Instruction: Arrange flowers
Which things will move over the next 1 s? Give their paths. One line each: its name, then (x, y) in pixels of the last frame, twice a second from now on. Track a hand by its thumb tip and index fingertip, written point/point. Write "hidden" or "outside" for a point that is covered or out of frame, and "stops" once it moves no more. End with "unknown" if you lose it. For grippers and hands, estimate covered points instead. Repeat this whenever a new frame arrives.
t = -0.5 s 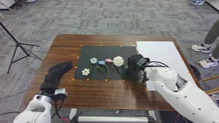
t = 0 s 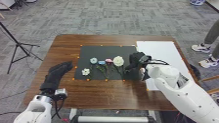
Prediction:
right robot hand: (125, 69)/(131, 63) (131, 57)/(137, 53) (149, 41)/(151, 45)

